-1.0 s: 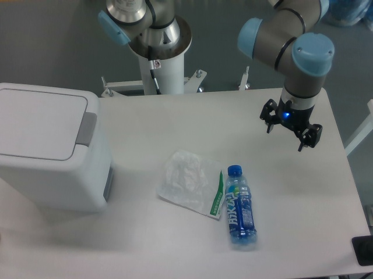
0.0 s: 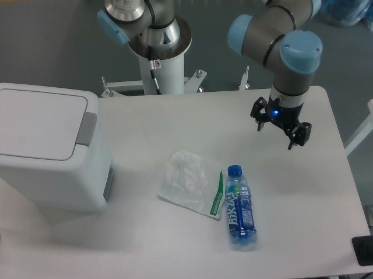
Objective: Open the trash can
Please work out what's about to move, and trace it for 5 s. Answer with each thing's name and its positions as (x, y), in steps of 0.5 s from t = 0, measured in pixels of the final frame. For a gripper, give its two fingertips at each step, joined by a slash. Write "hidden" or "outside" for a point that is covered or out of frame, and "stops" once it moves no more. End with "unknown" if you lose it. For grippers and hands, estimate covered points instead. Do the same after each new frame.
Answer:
gripper: (290, 146)/(261, 129) (266, 150)/(240, 131) (230, 163)/(198, 150) (201, 178)/(164, 170) (187, 177)/(146, 170) (167, 161)/(126, 151) (143, 134)/(103, 122) (130, 132)/(88, 118) (133, 138)/(92, 125) (132, 139)/(92, 127) (133, 142)/(93, 130)

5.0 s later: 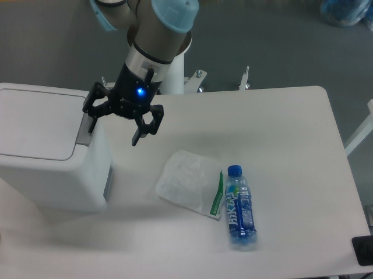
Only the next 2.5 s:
white trash can lid: (38, 124) (1, 78) hidden hidden hidden hidden
gripper: (133, 142)/(93, 130) (132, 143)/(92, 131) (132, 145)/(92, 132) (164, 150)/(124, 140) (215, 156)/(178, 149) (270, 148)/(235, 137)

